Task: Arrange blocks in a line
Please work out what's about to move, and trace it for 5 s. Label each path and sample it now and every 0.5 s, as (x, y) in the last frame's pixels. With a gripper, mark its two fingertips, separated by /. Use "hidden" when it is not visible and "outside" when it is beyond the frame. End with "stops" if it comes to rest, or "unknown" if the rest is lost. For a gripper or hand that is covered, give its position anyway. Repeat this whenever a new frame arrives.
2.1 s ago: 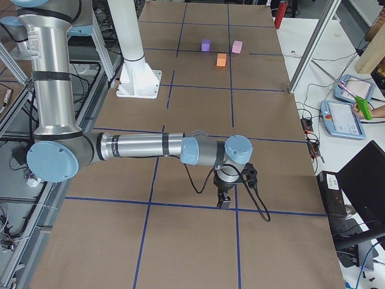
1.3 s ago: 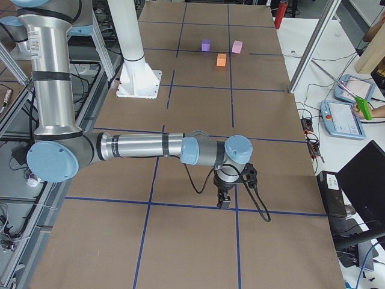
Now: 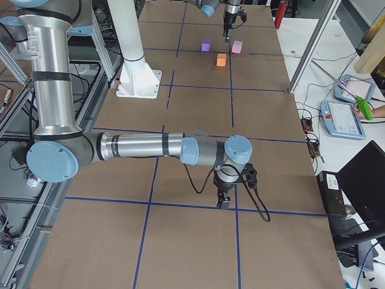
orange block: (221, 60) (221, 60) (221, 60) (222, 59) (222, 59) (223, 59) (225, 44) (225, 34) (225, 38) (224, 42) (223, 44)
robot's left gripper: (222, 39)/(224, 44) (220, 53)/(222, 59) (220, 56)/(222, 63) (220, 57)/(222, 64) (220, 59)/(221, 66) (221, 60)/(222, 64) (224, 44)/(225, 49) (224, 31)/(223, 35) (224, 35)/(223, 38) (224, 43)/(224, 47) (221, 46)/(221, 49)

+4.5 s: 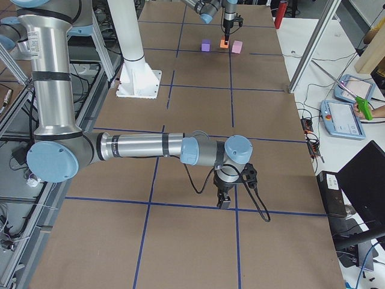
robot's left gripper: (223, 43)/(223, 47) (221, 46)/(221, 50) (221, 47)/(221, 50) (221, 44)/(221, 50) (225, 35)/(225, 41) (232, 7)/(230, 14) outside outside outside stops

